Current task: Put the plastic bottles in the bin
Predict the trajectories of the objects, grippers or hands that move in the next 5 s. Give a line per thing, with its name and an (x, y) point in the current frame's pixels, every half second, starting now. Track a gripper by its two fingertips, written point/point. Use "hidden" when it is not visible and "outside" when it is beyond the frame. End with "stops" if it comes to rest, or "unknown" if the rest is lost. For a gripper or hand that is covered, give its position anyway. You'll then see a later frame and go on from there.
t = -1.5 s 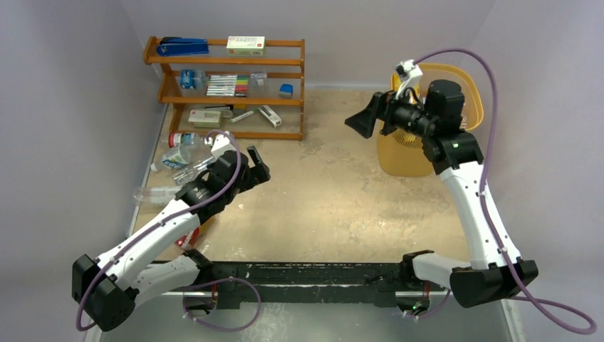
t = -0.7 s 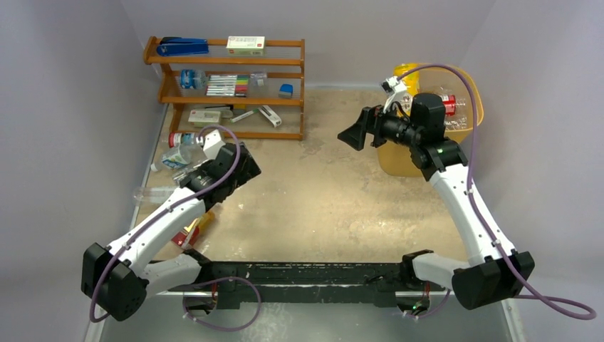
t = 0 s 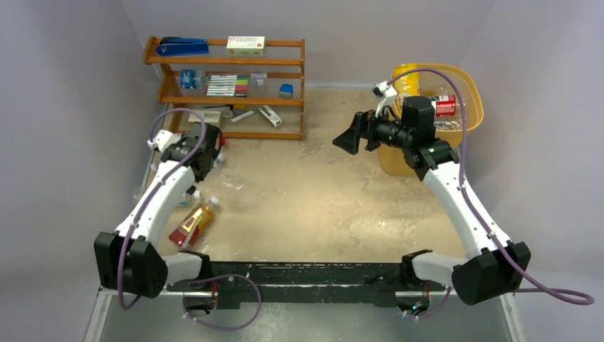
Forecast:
clear bottle with white and blue label: (168, 197) (169, 197) (170, 197) (171, 198) (172, 192) (205, 160) (248, 144) (291, 166) (311, 179) stops
robot's left gripper: (189, 184)/(205, 159) (160, 196)/(167, 169) (159, 203)/(164, 178) (167, 214)/(170, 197) (169, 204)/(172, 188) (203, 162)/(213, 147) (248, 150)/(261, 141) (293, 167)/(305, 166) (312, 180)/(325, 183) stops
robot's right gripper: (333, 141)/(352, 133) (318, 151)/(337, 142) (309, 157)/(328, 148) (307, 158)/(326, 148) (307, 157)/(325, 148) (306, 157)/(325, 148) (305, 155)/(323, 148) (316, 142)/(329, 137) (315, 144)/(329, 140) (317, 147)/(333, 143) (318, 156)/(333, 154)

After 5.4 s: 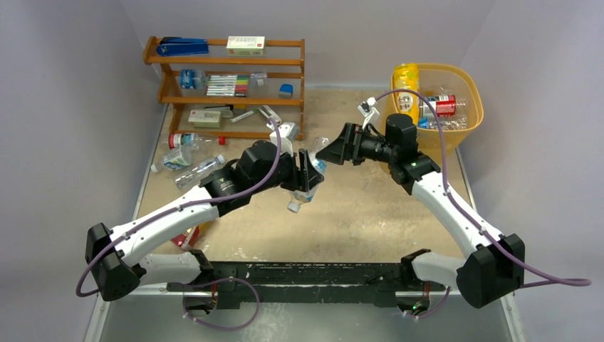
clear bottle with white and blue label: (310, 175) (312, 169) (315, 163) (349, 129) (404, 87) (430, 74) (446, 67) (457, 65) (457, 72) stops
robot's left gripper: (307, 173)/(321, 176) (309, 167)/(323, 171) (312, 163)/(326, 166) (298, 162)/(319, 167) (285, 155)/(307, 159) (283, 157)/(306, 161) (286, 160)/(309, 164) (288, 161)/(311, 165) (290, 162)/(313, 167) (284, 158)/(310, 161) (261, 154)/(289, 151)
robot's right gripper: (317, 155)/(331, 154) (315, 156)/(323, 158) (316, 152)/(319, 154) (335, 124)/(340, 124) (404, 82)/(415, 84) (470, 54)/(484, 63) (479, 48)/(490, 60) (447, 58)/(462, 73) (470, 62)/(489, 79) (442, 67)/(462, 76) (357, 106)/(374, 105)

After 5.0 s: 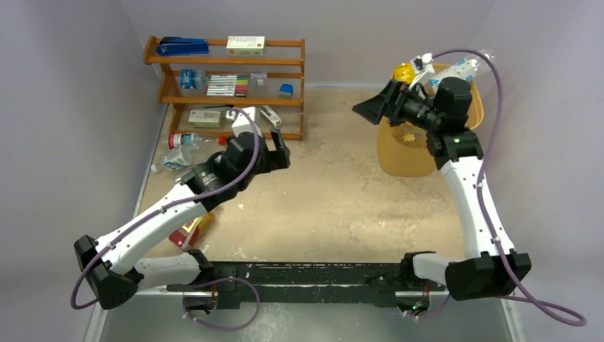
slim clear bottle: (200, 171) hidden hidden (200, 171) (200, 171) (200, 171) (204, 172) (208, 172) (208, 172) (210, 173) (213, 181)
robot's left gripper: (260, 154)/(288, 150) (224, 163)/(251, 152) (209, 160)/(235, 152) (195, 157)/(221, 156) (196, 164)/(222, 163) (201, 167)/(225, 167) (236, 168)/(260, 166) (211, 153)/(236, 149) (200, 153)/(227, 155) (208, 161)/(233, 164) (209, 168)/(234, 171)
robot's right gripper: (356, 106)/(373, 106) (329, 133)/(346, 130) (328, 141)/(344, 137) (328, 142)/(345, 137) (329, 143)/(345, 138) (328, 144)/(345, 139) (328, 144)/(345, 139) (328, 144)/(345, 139) (328, 148)/(343, 142) stops

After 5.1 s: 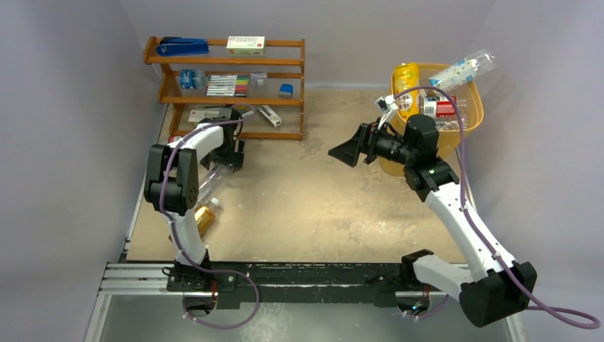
slim clear bottle: (213, 182) (225, 186) (260, 173) (301, 159) (327, 152) (336, 158) (359, 137) (412, 88) (448, 66) (442, 86) (426, 103)
robot's left gripper: (210, 169)/(234, 171) (229, 168)/(243, 168) (261, 148)/(274, 146) (303, 138)/(312, 133) (327, 127)/(332, 121) (330, 135)/(338, 126) (301, 124)/(319, 117) (281, 134)/(301, 128) (278, 144)/(298, 138) stops
robot's right gripper: (329, 151)/(344, 144) (329, 151)/(344, 144) (328, 156)/(343, 150) (319, 161)/(335, 155) (315, 161)/(334, 155) (321, 163)/(330, 161) (332, 163)/(342, 160) (408, 76)/(422, 78) (437, 78)/(451, 83) (431, 86)/(447, 95) (437, 76)/(461, 87)

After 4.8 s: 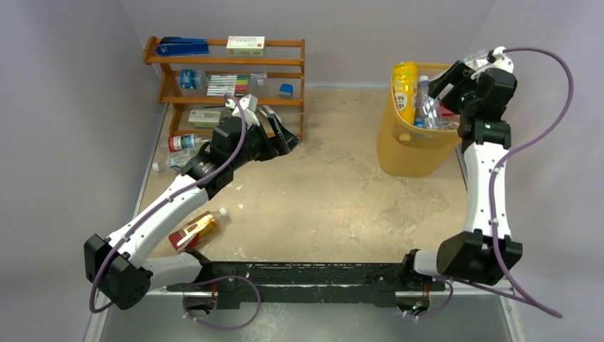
clear bottle with white and blue label: (460, 73) (460, 73) (460, 73) (463, 80) (468, 92) (472, 99) (473, 100) (472, 94) (460, 87) (441, 84) (430, 83)
slim clear bottle: (427, 103) (426, 103) (426, 106) (422, 111) (417, 118) (413, 123) (411, 123) (409, 121) (401, 119) (391, 121) (386, 120)
yellow mesh bin: (428, 119) (428, 119) (428, 119) (427, 123) (424, 131) (422, 136) (423, 136) (425, 131) (416, 127) (402, 127) (398, 128)
yellow bottle: (405, 93) (405, 93) (405, 93) (405, 92) (406, 91) (406, 91) hidden hidden hidden (376, 93) (369, 96)
clear bottle with broad red label: (444, 109) (444, 109) hidden hidden hidden (436, 128) hidden hidden hidden hidden hidden
robot's right gripper: (432, 83)/(454, 96) (429, 74)/(451, 80) (399, 93)/(420, 95) (387, 100)/(400, 100) (387, 105)/(406, 105) (393, 103)/(410, 103) (378, 106)/(393, 105) (379, 110)/(385, 110) (379, 114)/(381, 113) (367, 118)/(368, 118) (355, 113)/(382, 106)

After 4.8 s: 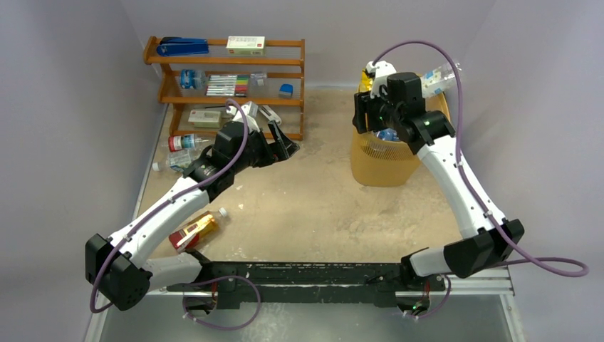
wide clear bottle with pale blue label: (180, 161) (180, 161) (180, 161) (184, 161) (185, 160) (186, 162) (191, 167) (217, 157) (270, 145) (311, 152) (321, 160)
robot's left gripper: (276, 153)/(297, 146) (255, 142)/(280, 133) (210, 149)/(231, 131) (178, 165)/(189, 140) (174, 177)/(180, 152) (178, 171)/(181, 150) (181, 181)/(185, 165) (206, 161)/(216, 146) (262, 142)/(276, 133) (308, 154)/(324, 156) (320, 161)/(337, 170)
robot's right gripper: (354, 120)/(373, 115) (364, 101)/(397, 93) (350, 116)/(377, 103) (340, 130)/(363, 116) (337, 133)/(358, 120) (334, 136)/(355, 124) (333, 139)/(354, 126) (330, 142)/(350, 130) (326, 145)/(344, 134) (329, 133)/(350, 128) (328, 126)/(348, 122)

